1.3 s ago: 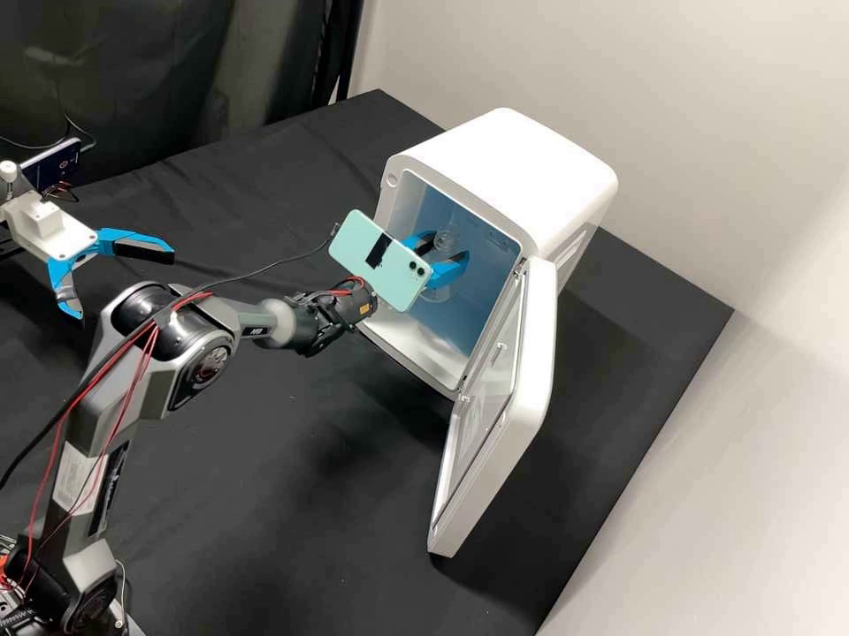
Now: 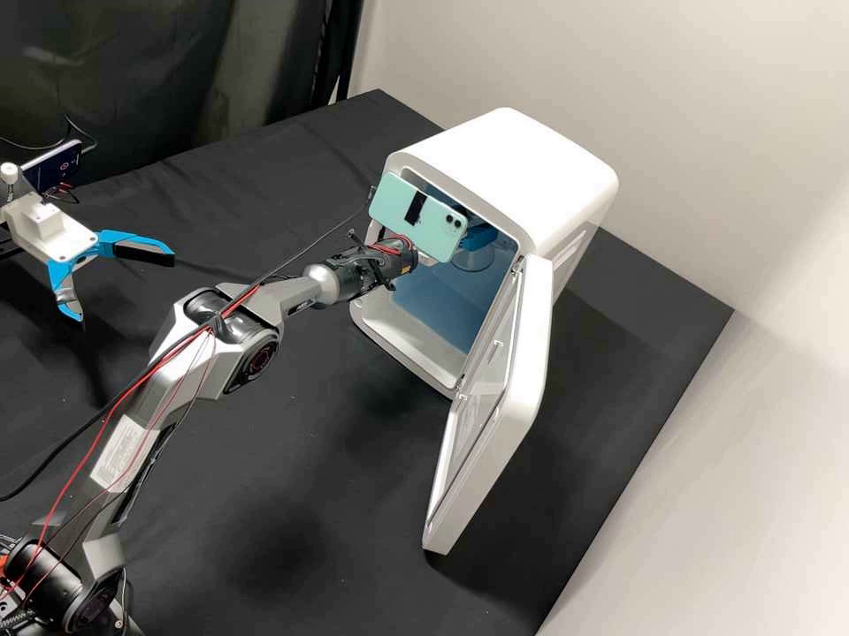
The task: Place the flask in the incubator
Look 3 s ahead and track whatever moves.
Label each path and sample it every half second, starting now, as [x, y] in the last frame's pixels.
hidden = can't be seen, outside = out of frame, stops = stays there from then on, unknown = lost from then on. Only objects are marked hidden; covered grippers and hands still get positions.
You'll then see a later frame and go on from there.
clear glass flask: [475, 240] [474, 242] [457, 264] [448, 275] [448, 277] [444, 288] [445, 292]
robot's right gripper: [484, 245] [482, 248] [458, 276] [458, 283] [453, 297] [465, 299] [465, 303]

